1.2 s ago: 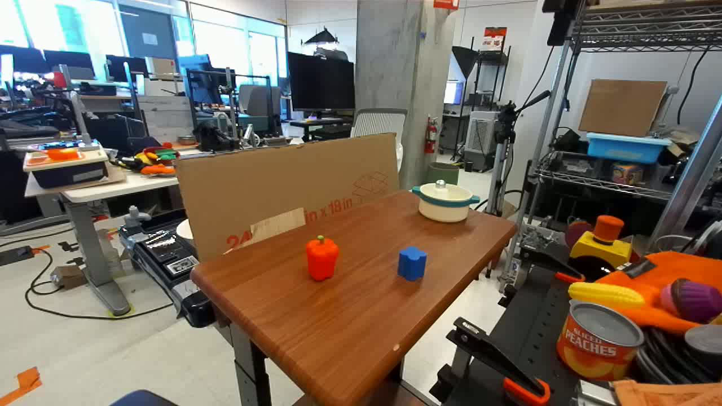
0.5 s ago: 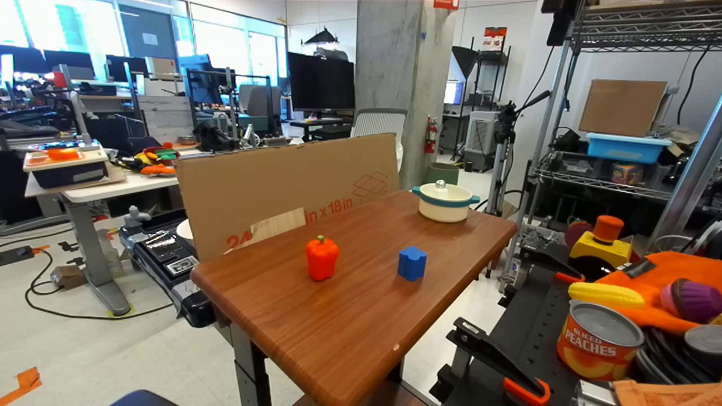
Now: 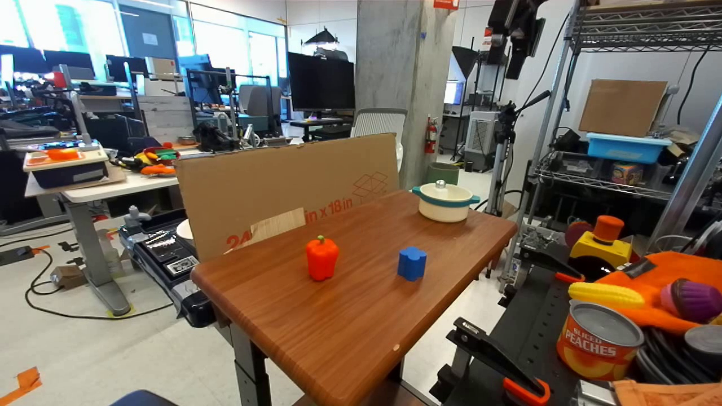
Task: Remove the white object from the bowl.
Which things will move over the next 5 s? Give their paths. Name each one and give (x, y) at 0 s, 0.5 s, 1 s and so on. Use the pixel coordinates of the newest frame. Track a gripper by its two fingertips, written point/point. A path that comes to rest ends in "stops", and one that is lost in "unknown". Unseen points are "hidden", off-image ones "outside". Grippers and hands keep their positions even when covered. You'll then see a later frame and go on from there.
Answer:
white salt shaker: (440, 198) (440, 198) (440, 198) (440, 198) (440, 198) (440, 198) (441, 196) (448, 172) (414, 150) (387, 196) (381, 218)
gripper: (512, 79)/(495, 66) (478, 113)/(457, 109) (464, 143)/(442, 142) (456, 161)/(436, 164) (454, 172)/(435, 178) (446, 182)/(429, 188) (445, 187)/(438, 189) (460, 155)/(454, 156) (422, 135)/(416, 135) (392, 180)/(385, 182) (387, 205)/(379, 208)

